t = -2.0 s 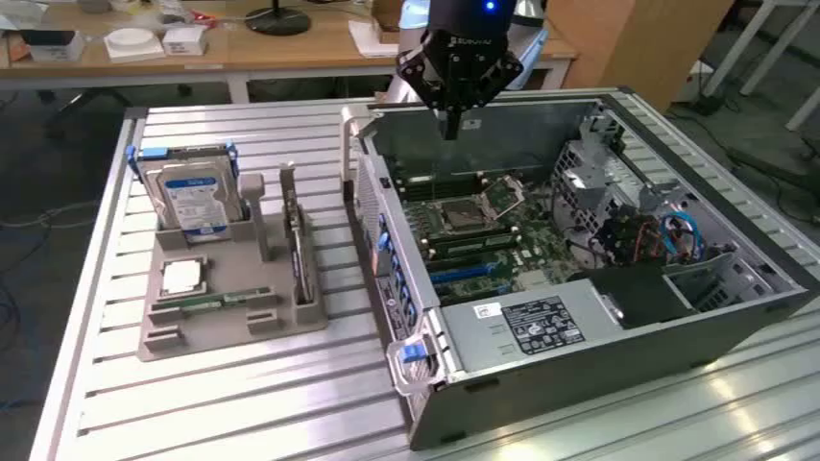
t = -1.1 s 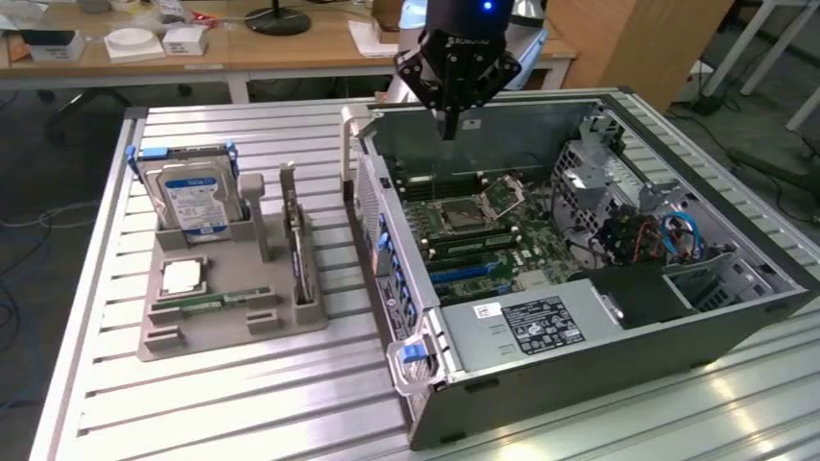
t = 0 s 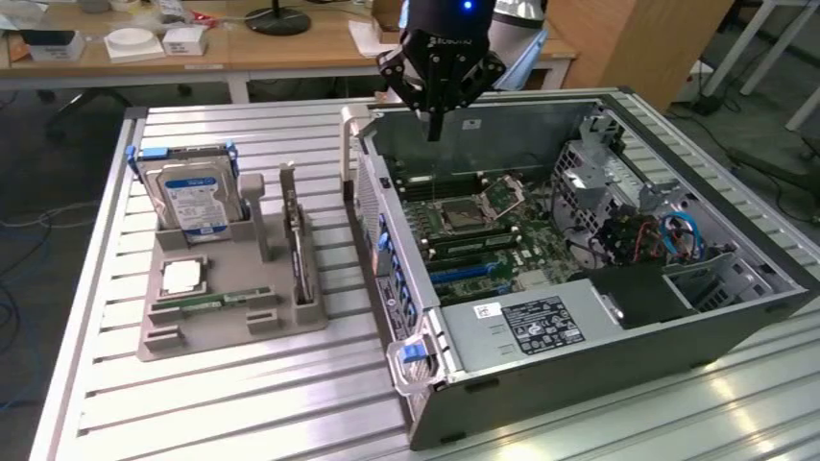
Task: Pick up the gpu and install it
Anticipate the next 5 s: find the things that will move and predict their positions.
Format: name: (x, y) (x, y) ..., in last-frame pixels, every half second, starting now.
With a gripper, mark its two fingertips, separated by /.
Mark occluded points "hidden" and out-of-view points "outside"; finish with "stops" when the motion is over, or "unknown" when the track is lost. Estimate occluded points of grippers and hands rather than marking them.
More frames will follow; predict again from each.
gripper: (430, 139)/(430, 139) (424, 140)/(424, 140) (417, 141)/(417, 141) (409, 141)/(408, 141) (400, 142)/(400, 142) (392, 143)/(392, 143) (384, 144)/(384, 144) (376, 144)/(376, 144) (366, 145)/(366, 145) (355, 146)/(355, 146) (344, 147)/(344, 147)

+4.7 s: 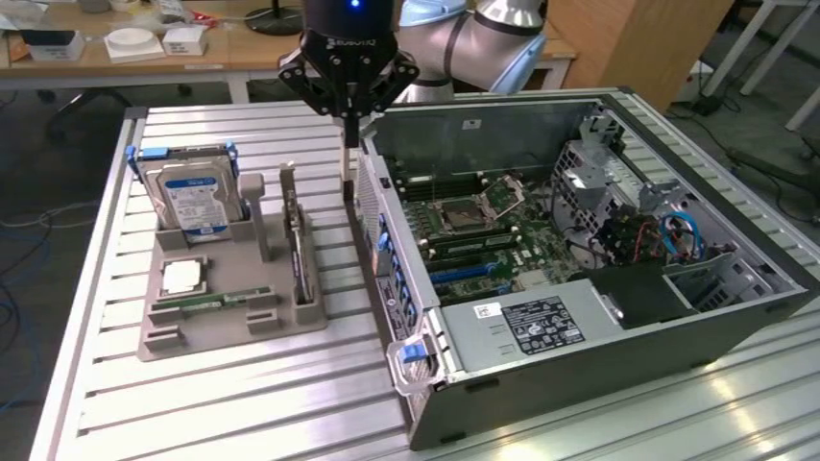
gripper: (350, 147)/(350, 147) (339, 148)/(339, 148) (326, 149)/(326, 149) (314, 150)/(313, 150) (303, 151)/(303, 151) (290, 152)/(290, 152) (278, 154)/(278, 154) (276, 154)/(275, 154) stops

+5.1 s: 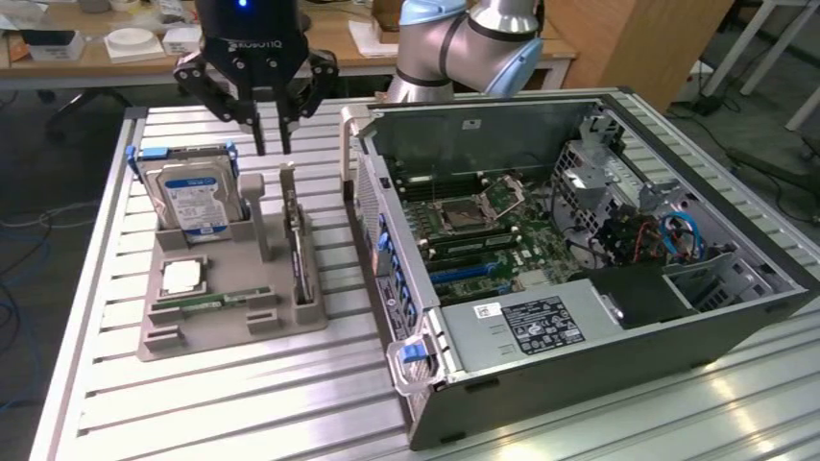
gripper: (283, 154)/(268, 155) (294, 152)/(256, 154) (300, 151)/(249, 155) (300, 156)/(250, 161) (300, 162)/(252, 168) (301, 169)/(253, 175) (301, 175)/(254, 181) (302, 182)/(255, 188) (303, 188)/(257, 194) (303, 194)/(258, 200) (304, 200)/(259, 206)

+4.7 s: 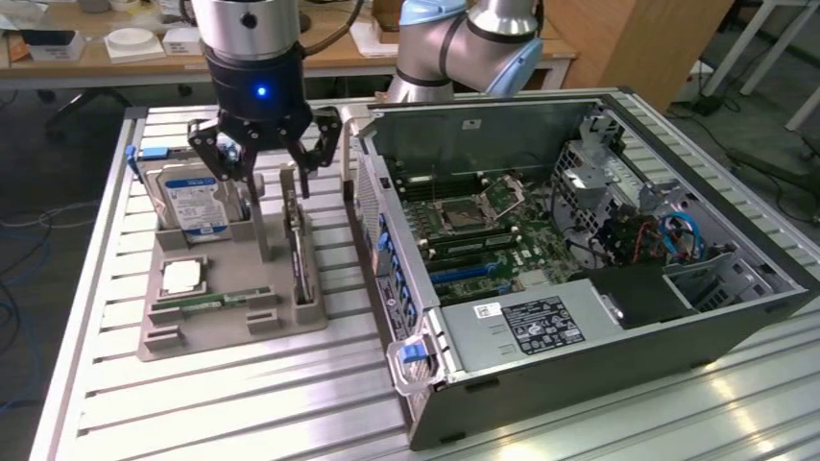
gripper: (303, 196)/(258, 203) (304, 202)/(260, 209) (305, 207)/(261, 214) (307, 214)/(263, 221) (309, 221)/(266, 229) (310, 226)/(267, 233) (310, 230)/(268, 237) (311, 235)/(269, 242) (312, 239)/(270, 244) (312, 243)/(271, 248) (313, 247)/(272, 252)

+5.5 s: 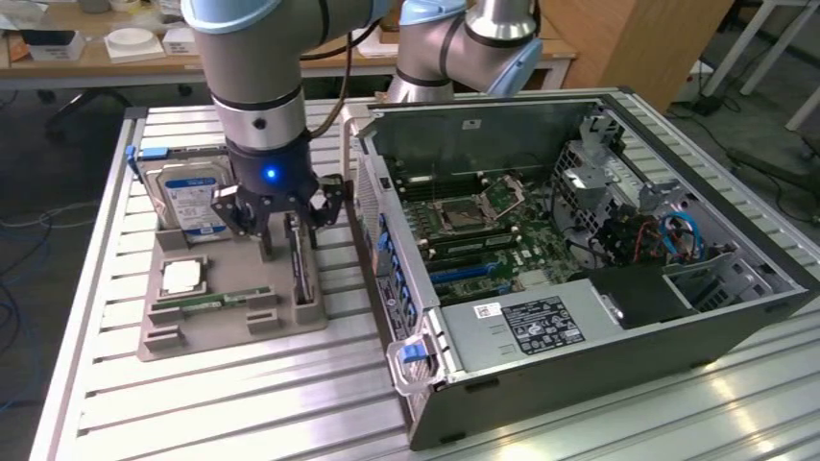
gripper: (312, 247)/(272, 252) (313, 250)/(273, 254) (313, 252)/(274, 257) (313, 253)/(274, 258) (313, 253)/(274, 258) (313, 253)/(274, 258) (310, 254)/(278, 258) (301, 256)/(288, 258) stops

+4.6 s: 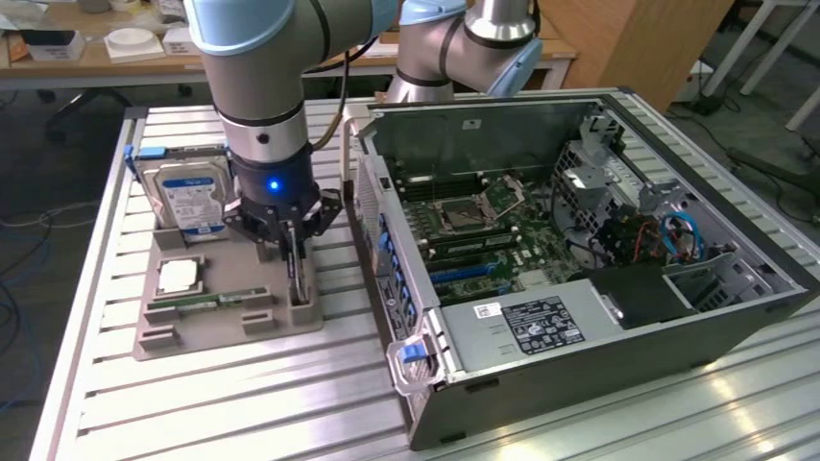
graphics card: (292, 246) (292, 244) (292, 243) (291, 240) (291, 237) (291, 234) (290, 230) (289, 227) (288, 224) stops
gripper: (301, 256)/(288, 258) (301, 256)/(288, 258) (301, 253)/(287, 254) (300, 250)/(287, 252) (300, 247)/(286, 249) (299, 243)/(286, 244) (299, 240)/(285, 241) (299, 236)/(285, 238) (298, 234)/(284, 236) stops

